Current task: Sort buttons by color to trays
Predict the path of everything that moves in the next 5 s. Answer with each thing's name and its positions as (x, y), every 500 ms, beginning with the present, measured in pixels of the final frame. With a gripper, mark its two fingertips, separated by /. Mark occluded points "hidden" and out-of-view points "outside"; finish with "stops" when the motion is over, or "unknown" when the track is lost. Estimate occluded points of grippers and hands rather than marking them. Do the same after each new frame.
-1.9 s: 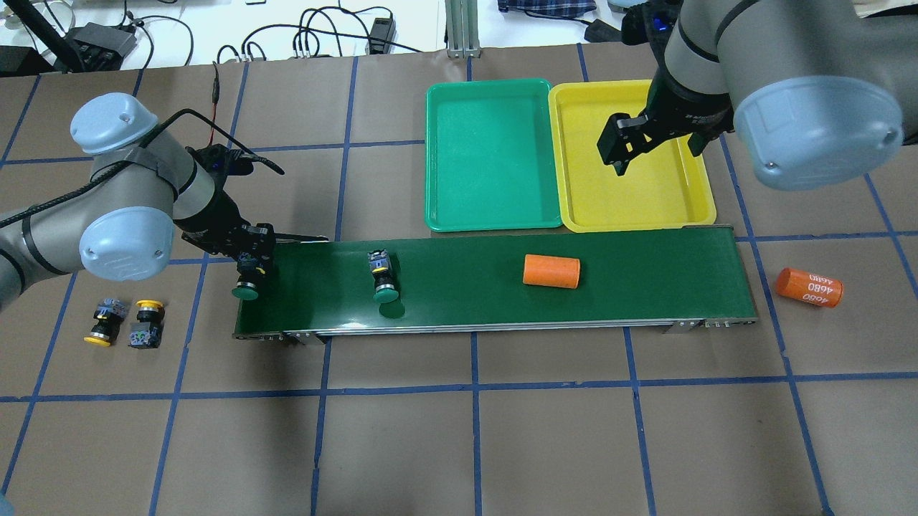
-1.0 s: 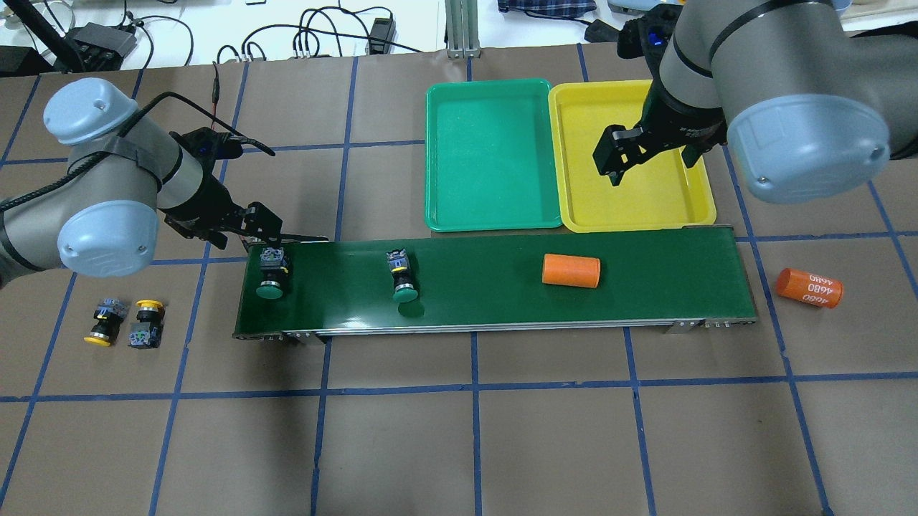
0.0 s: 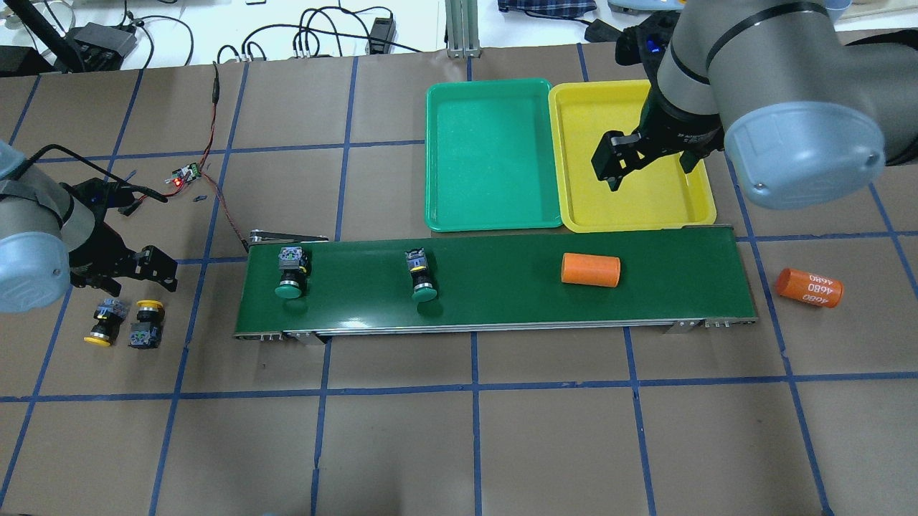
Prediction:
green push button: (291, 272) (302, 272) (310, 272) (318, 272) (328, 271) (335, 271) (346, 271) (357, 271) (367, 270) (377, 269) (387, 269)
green push button: (420, 275) (429, 275) (440, 274) (449, 274) (458, 274) (465, 274) (476, 273) (488, 272) (498, 272) (509, 272) hidden
yellow push button: (146, 324) (146, 324) (146, 324) (147, 316) (147, 286) (152, 253) (213, 246) (244, 256) (254, 270) (265, 284) (273, 284)
plain orange cylinder: (591, 269) (600, 269) (610, 269) (619, 269) (629, 268) (636, 268) (648, 268) (659, 268) (669, 267) (679, 267) (690, 267)
robot's left gripper: (121, 290)/(173, 285) (125, 309)/(176, 304) (123, 320)/(175, 317) (122, 329)/(169, 327) (139, 311)/(162, 310) (152, 243)/(176, 243) (209, 235)/(232, 235) (238, 264)/(260, 264) (243, 274)/(265, 274) (243, 291)/(273, 289) (199, 256)/(252, 252)
robot's right gripper: (614, 184)/(681, 169) (613, 184)/(681, 170) (611, 185)/(679, 173) (599, 188)/(665, 180) (549, 197)/(611, 190) (498, 214)/(557, 209) (472, 218)/(528, 214) (469, 240)/(523, 234) (474, 255)/(524, 248) (484, 265)/(529, 257) (508, 249)/(527, 244)

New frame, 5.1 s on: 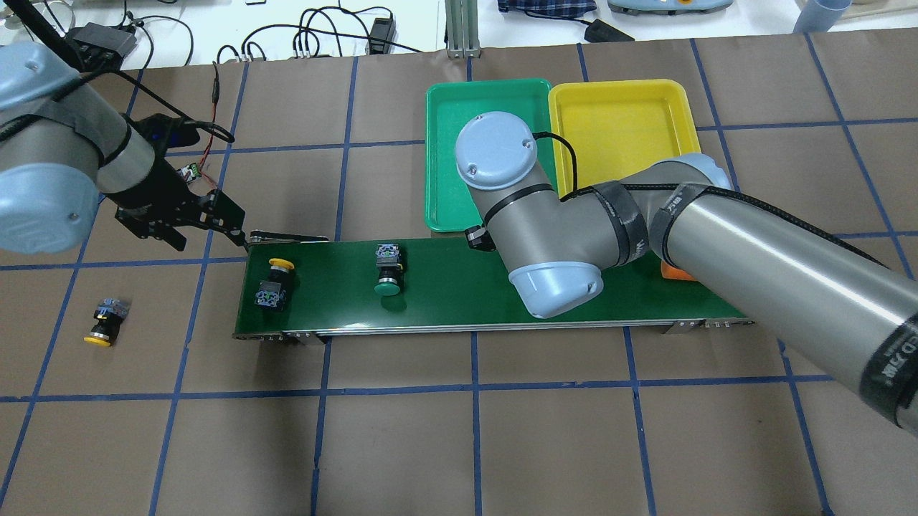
green push button: (389, 269) (398, 269) (409, 269) (420, 268) (431, 268) (441, 268) (450, 268) (462, 267) (472, 267) (482, 267) (493, 267)
yellow push button: (274, 284) (284, 284) (295, 284) (307, 284) (317, 283) (328, 282) (337, 282) (347, 282) (358, 281) (367, 281) (378, 281)
yellow push button: (105, 322) (105, 322) (105, 322) (105, 322) (106, 322) (108, 318) (110, 275) (177, 244) (233, 265) (248, 271) (280, 274)
plain orange cylinder: (691, 267) (702, 265) (716, 265) (729, 264) (745, 265) (761, 270) (780, 318) stops
robot's left gripper: (188, 247)/(242, 242) (102, 233)/(156, 224) (84, 258)/(131, 255) (101, 294)/(146, 294) (94, 304)/(138, 307) (108, 305)/(124, 307) (112, 256)/(130, 258) (174, 224)/(193, 224) (229, 248)/(248, 249) (244, 253)/(262, 253) (246, 249)/(282, 247)
robot's right gripper: (509, 246)/(528, 241) (509, 213)/(528, 206) (508, 155)/(526, 147) (500, 129)/(519, 122) (486, 136)/(530, 121) (491, 161)/(544, 147) (495, 197)/(553, 184) (493, 237)/(552, 225) (480, 250)/(538, 242) (472, 243)/(527, 236) (471, 249)/(524, 243)

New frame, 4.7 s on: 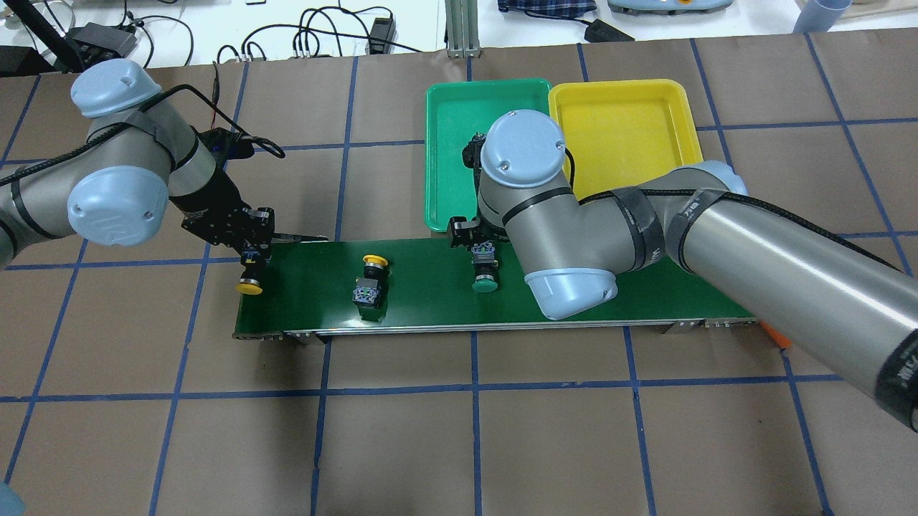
green push button: (485, 267) (495, 267) (502, 262) (503, 239) (504, 190) (508, 180) (509, 174) (500, 180) (492, 186) stops
yellow push button: (370, 281) (381, 281) (390, 280) (399, 280) (409, 280) (419, 280) (428, 279) (436, 279) (444, 278) (457, 278) (466, 278)
yellow push button: (252, 272) (286, 274) (300, 274) (308, 274) (317, 274) (328, 274) (337, 274) (345, 274) (353, 274) (365, 273) (374, 272)
robot's left gripper: (249, 254)/(267, 254) (236, 243)/(283, 240) (162, 201)/(221, 203) (88, 182)/(161, 188) (73, 189)/(152, 189) (120, 200)/(196, 191) (138, 206)/(213, 197) (156, 204)/(228, 193) stops
robot's right gripper: (471, 244)/(525, 237) (470, 253)/(524, 246) (481, 267)/(513, 261) (491, 237)/(515, 231) (496, 182)/(519, 175) (509, 164)/(532, 157) (503, 171)/(524, 164) (489, 176)/(512, 170) (472, 174)/(513, 164) (465, 145)/(518, 133) (479, 176)/(538, 168)

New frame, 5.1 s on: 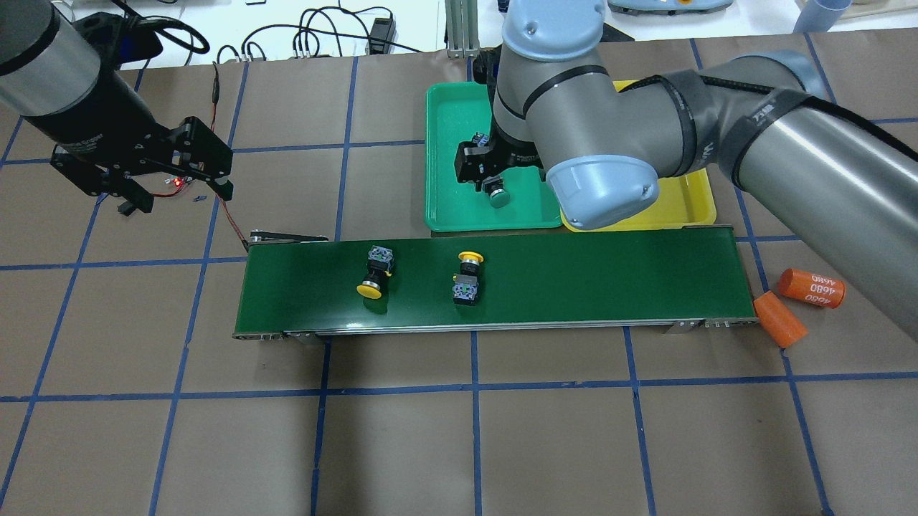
yellow push button: (468, 278) (477, 277) (487, 277) (496, 274) (503, 270) (511, 254) (566, 173) (599, 153) (600, 159) (595, 169) (594, 172)
yellow push button: (376, 272) (386, 272) (396, 272) (405, 272) (414, 271) (422, 271) (433, 271) (442, 270) (452, 269) (461, 269) (471, 269)
robot's left gripper: (155, 206)/(228, 195) (155, 207)/(228, 197) (167, 216)/(242, 214) (168, 216)/(243, 216) (154, 216)/(230, 214) (157, 217)/(231, 214) stops
robot's right gripper: (481, 186)/(541, 178) (490, 228)/(547, 226) (476, 246)/(533, 250) (468, 274)/(524, 277) (478, 289)/(521, 289) (501, 264)/(525, 261) (549, 186)/(573, 178) (594, 163)/(616, 154) (588, 185)/(610, 176) (571, 175)/(617, 158) (532, 177)/(587, 169)

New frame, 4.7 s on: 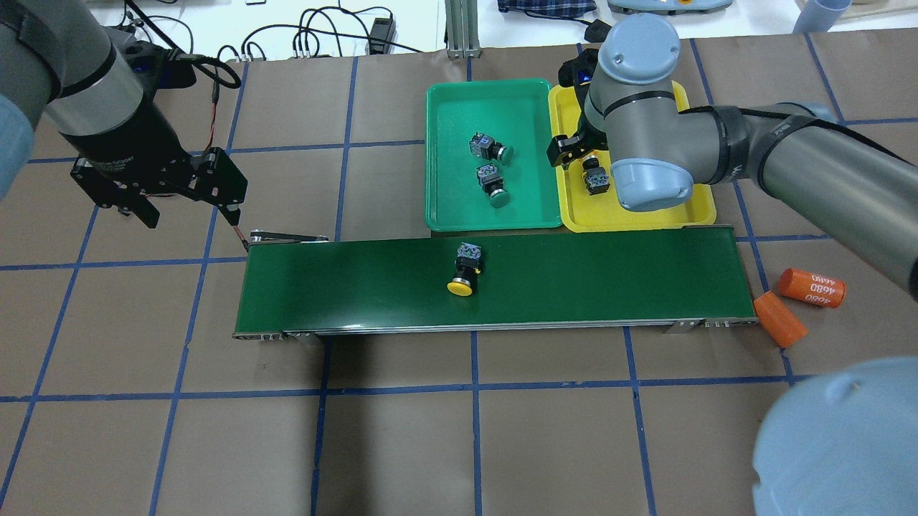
yellow push button: (465, 269) (474, 269) (483, 269) (492, 269) (500, 236) (514, 209) (637, 154) (655, 138) (654, 155) stops
robot's right gripper: (568, 167)/(617, 152) (505, 191)/(560, 186) (465, 246)/(519, 247) (474, 273)/(521, 273) (487, 254)/(510, 252) (533, 196)/(555, 191) (624, 166)/(644, 158) (648, 149)/(666, 141) (637, 144)/(681, 125) (649, 138)/(702, 117) (631, 162)/(698, 144)

